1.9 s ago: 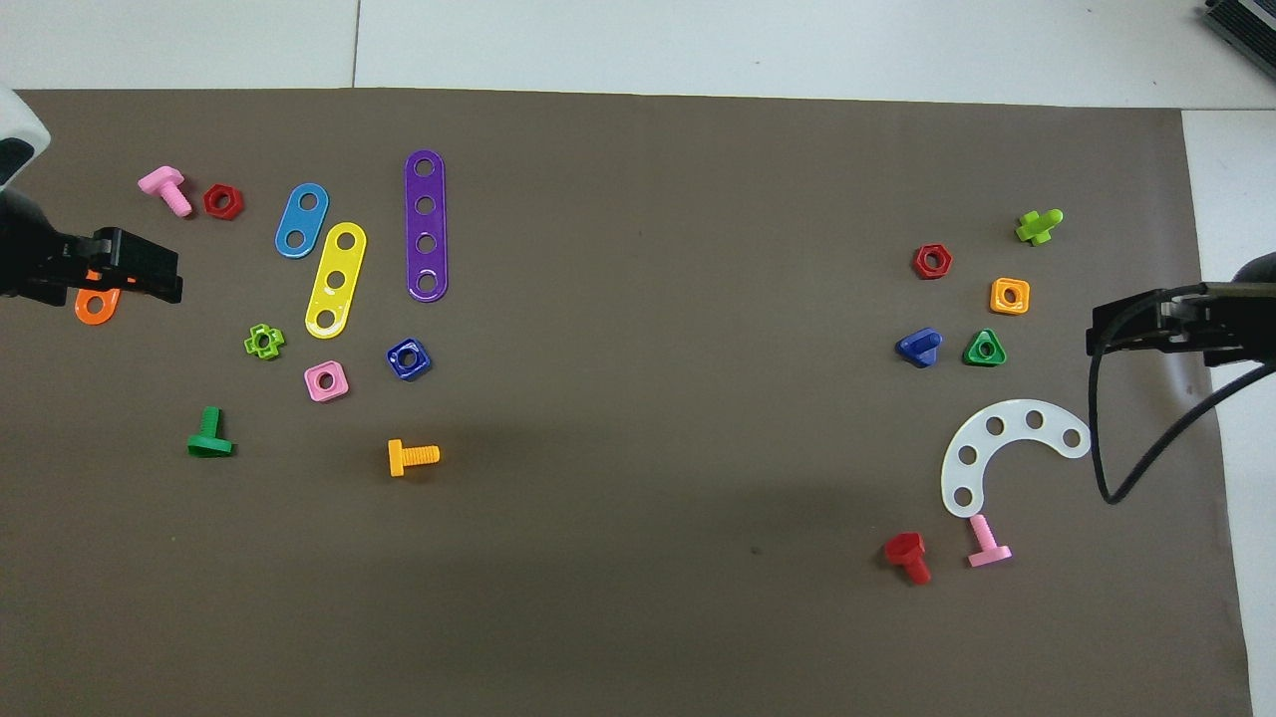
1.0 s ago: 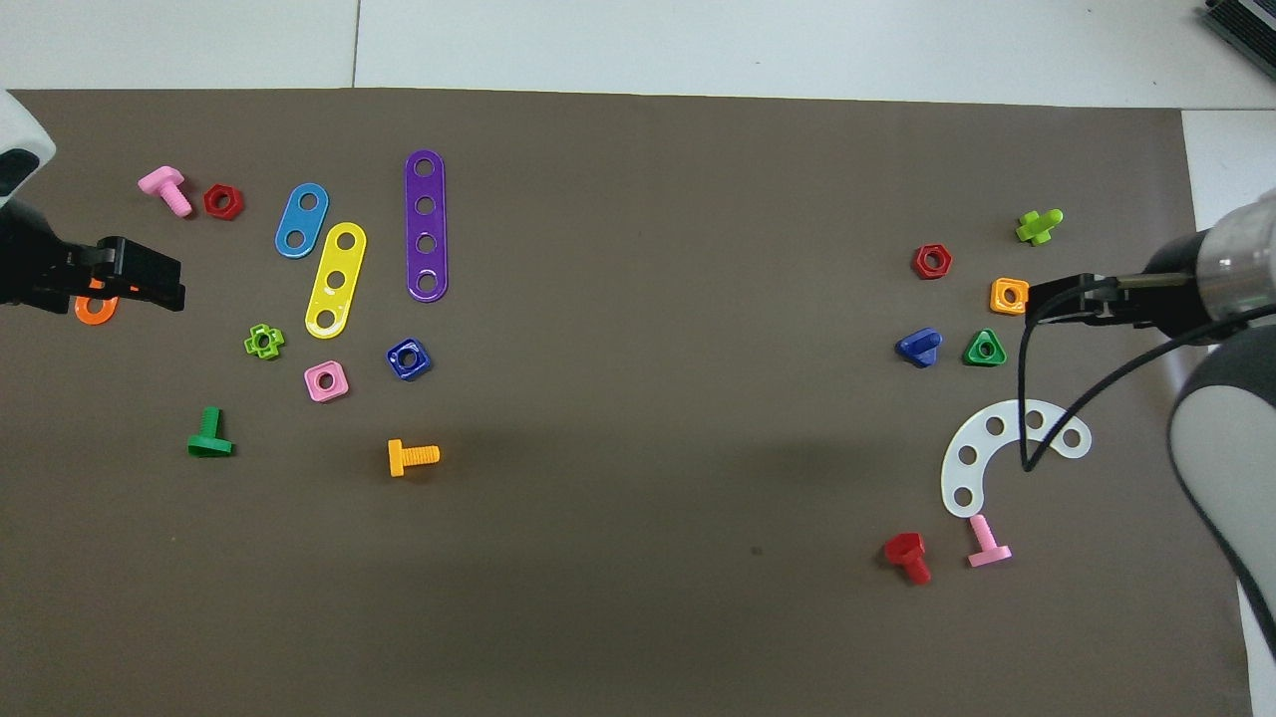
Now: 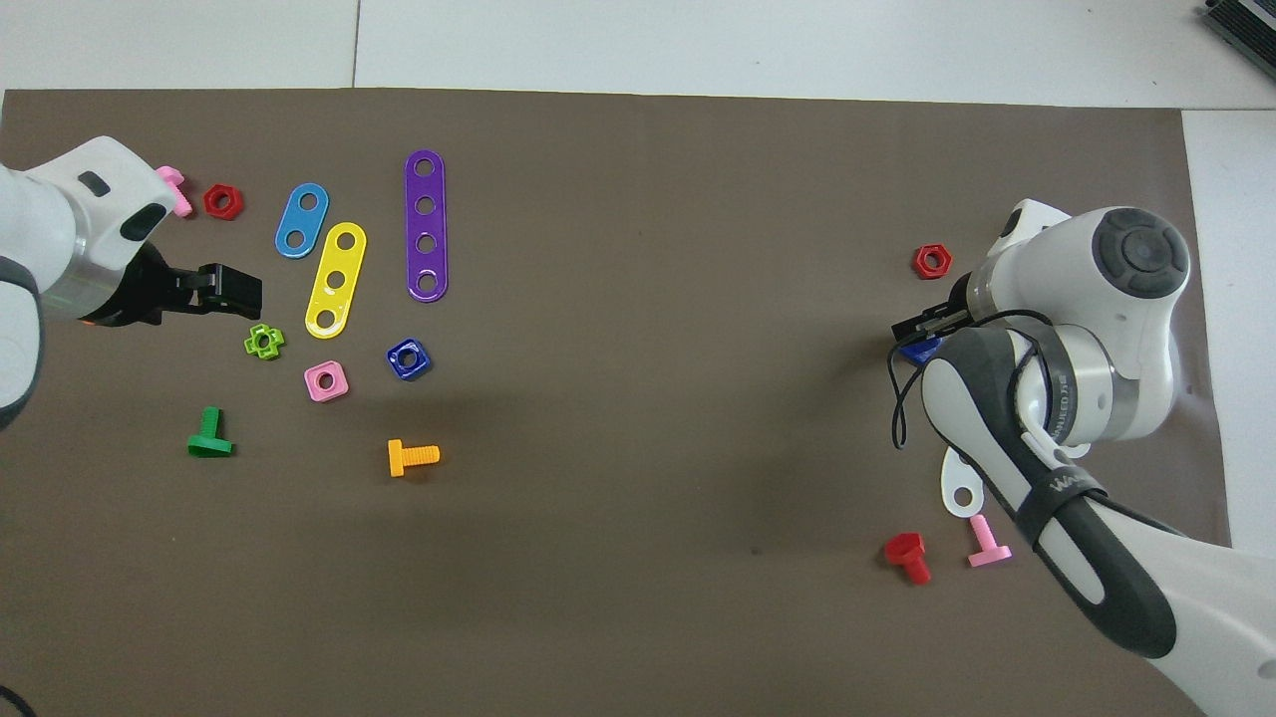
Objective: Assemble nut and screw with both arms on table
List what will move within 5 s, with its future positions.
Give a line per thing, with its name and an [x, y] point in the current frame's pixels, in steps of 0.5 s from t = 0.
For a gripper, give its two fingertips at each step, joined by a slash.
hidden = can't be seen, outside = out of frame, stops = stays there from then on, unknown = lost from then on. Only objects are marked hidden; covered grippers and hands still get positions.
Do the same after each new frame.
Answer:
blue square nut: [409, 358] [409, 358] [409, 358] [409, 358] [409, 358] [409, 358] [409, 358] [408, 357] [411, 322] [434, 276] hidden
blue screw: [919, 347] [919, 346] [921, 345] [923, 343] [902, 315] hidden hidden hidden hidden [596, 335] [596, 335]
robot's left gripper: [247, 305]/[153, 310] [341, 301]/[263, 323] [397, 315]/[331, 343] [430, 329]/[373, 352] [430, 343]/[379, 364] [432, 350]/[385, 369] [435, 353]/[393, 370] [427, 355]/[393, 367] [424, 325]/[390, 337] [461, 266]/[424, 277] [569, 308]/[532, 312]
robot's right gripper: [966, 309]/[908, 330] [953, 334]/[913, 350] [951, 337]/[918, 351] [940, 342]/[926, 347] [907, 315]/[892, 317] [705, 340]/[689, 340] [609, 352]/[594, 352] [610, 339]/[596, 338] [610, 337]/[594, 336] [673, 304]/[601, 295] [882, 245]/[794, 238]

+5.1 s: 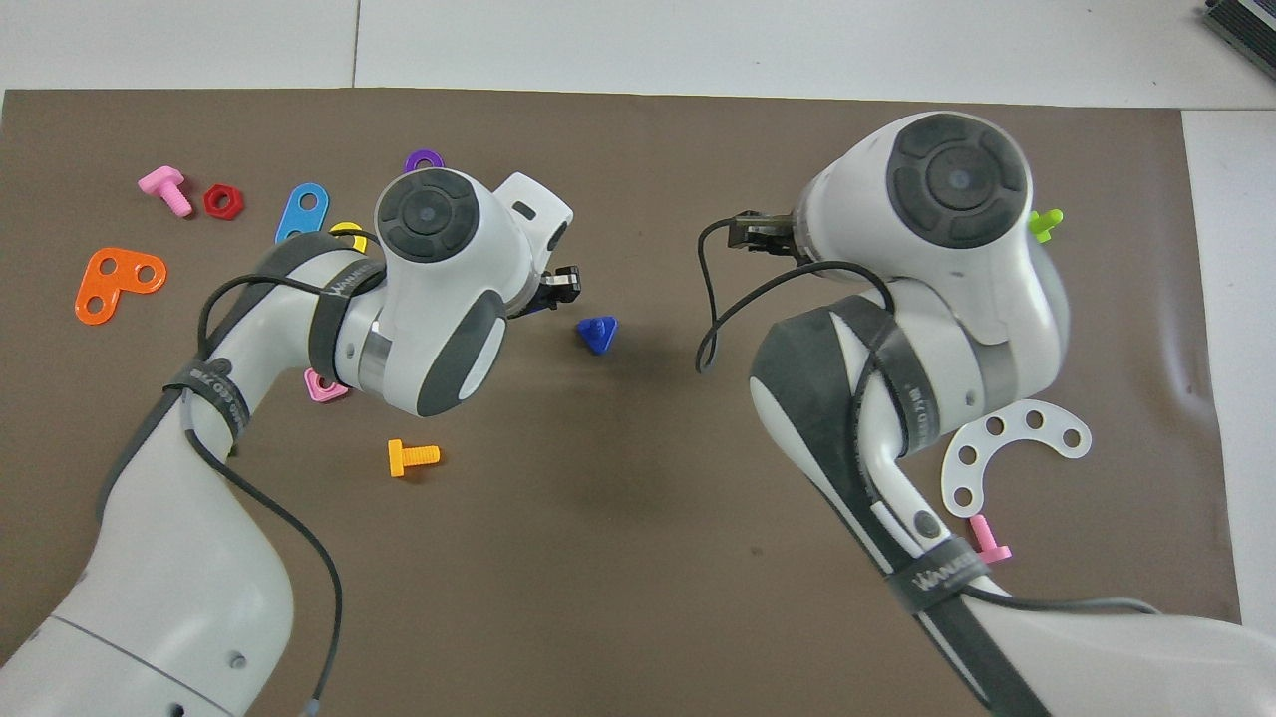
robot's left gripper: [581, 311]/[544, 315] [603, 324]/[566, 327] [613, 335]/[576, 337] [609, 343]/[572, 344] [616, 333]/[579, 336] [620, 329]/[583, 332] [620, 330]/[583, 333] stops
robot's right gripper: [939, 244]/[848, 237] [1123, 278]/[1019, 273] [1257, 340]/[1145, 336] [1248, 341]/[1136, 338] [1220, 342]/[1108, 334] stops

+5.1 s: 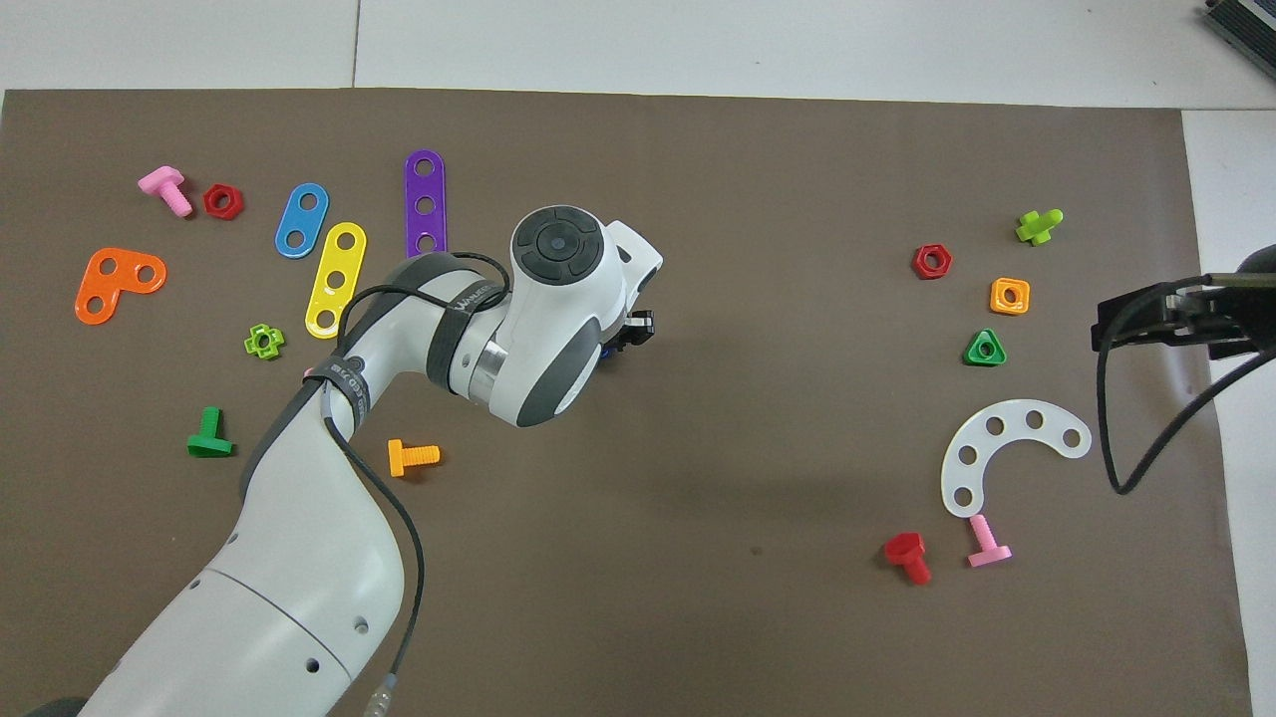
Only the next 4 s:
robot's left gripper: [616, 340]/[581, 342] [620, 336]/[573, 338] [627, 329]/[558, 332] [587, 272]/[512, 279] [377, 215]/[289, 213] [220, 276]/[132, 269] [191, 301]/[87, 298] [177, 308]/[67, 304] [176, 298]/[66, 294]

